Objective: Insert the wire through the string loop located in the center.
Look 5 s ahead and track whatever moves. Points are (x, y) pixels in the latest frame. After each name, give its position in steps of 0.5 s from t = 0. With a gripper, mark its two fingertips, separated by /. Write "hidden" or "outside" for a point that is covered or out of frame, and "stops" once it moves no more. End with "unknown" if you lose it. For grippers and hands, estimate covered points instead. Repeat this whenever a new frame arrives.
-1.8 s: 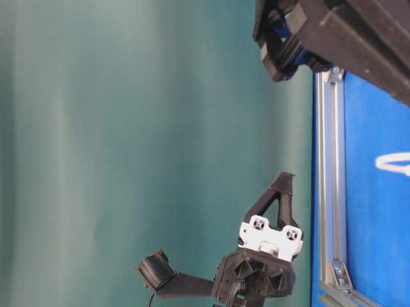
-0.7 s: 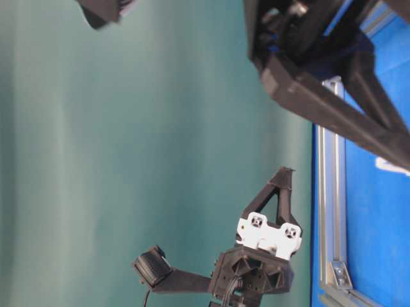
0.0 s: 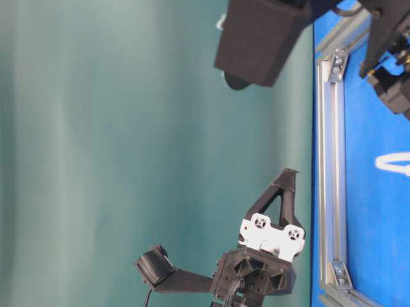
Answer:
left gripper: (296, 171)/(291, 169) (299, 172)/(293, 171) (301, 175)/(296, 173) (302, 177)/(297, 175) (303, 178)/(297, 176) (304, 179)/(299, 177) (305, 180)/(300, 178) (306, 181)/(301, 179) stops

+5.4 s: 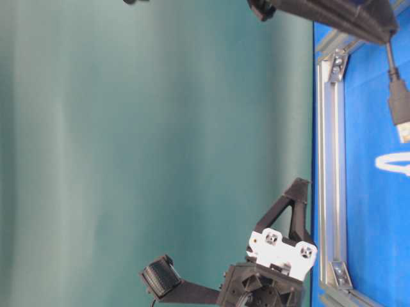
black USB cable: (398, 100) (398, 101) (397, 102) (396, 103) (396, 104) (395, 104) (395, 121) (395, 149) (395, 160) (396, 167) (398, 171)
left gripper: (308, 182)/(303, 180) (308, 181)/(303, 179) (308, 181)/(303, 179) (308, 181)/(303, 179) (308, 181)/(303, 179) (308, 181)/(303, 179) (309, 181)/(304, 180) (310, 182)/(305, 180) (334, 193)/(327, 190) (362, 205)/(354, 202) (394, 221)/(384, 216)
right gripper: (386, 42)/(394, 35) (384, 45)/(393, 38) (383, 49)/(392, 40) (382, 51)/(391, 42) (382, 51)/(391, 43) (381, 52)/(390, 43) (384, 81)/(393, 72) (388, 127)/(397, 118) (389, 141)/(398, 133) (391, 148)/(400, 142) (393, 153)/(402, 147)

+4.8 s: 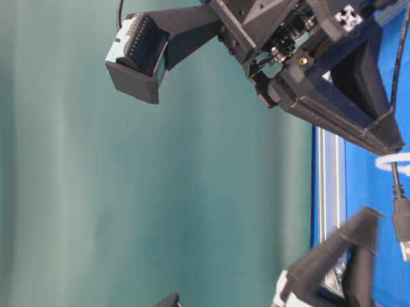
black USB cable: (396, 171) (398, 171) (396, 171) (396, 171) (396, 171) (396, 171) (396, 171) (396, 171) (399, 172) (401, 173) (405, 178)
left gripper: (378, 212)/(369, 209) (409, 232)/(397, 223) (409, 241)/(392, 220) (409, 237)/(395, 217) (409, 239)/(399, 222) (409, 240)/(401, 224) (409, 241)/(402, 225) (409, 242)/(402, 226) (409, 233)/(403, 227) (409, 232)/(404, 228) (409, 235)/(406, 231)
right gripper: (391, 153)/(400, 147) (393, 153)/(402, 147) (391, 153)/(400, 147) (391, 153)/(400, 147) (391, 153)/(400, 147) (391, 153)/(400, 147) (391, 153)/(400, 147) (391, 153)/(400, 147) (394, 154)/(403, 147) (388, 153)/(407, 145) (382, 155)/(409, 138)

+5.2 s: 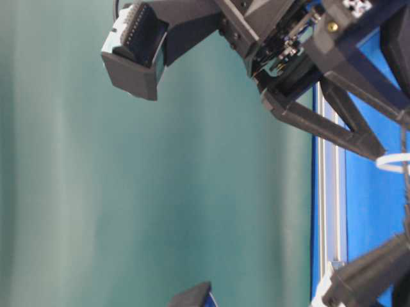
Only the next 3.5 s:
black USB cable: (407, 182) (394, 225) (406, 281) hidden hidden hidden hidden hidden
left gripper: (409, 238)/(408, 233) (398, 293)/(392, 290) outside outside outside outside outside outside
right gripper: (381, 156)/(409, 133) (385, 148)/(409, 123) (380, 141)/(409, 116) (372, 139)/(406, 114) (329, 130)/(375, 103) (265, 119)/(293, 86) stops

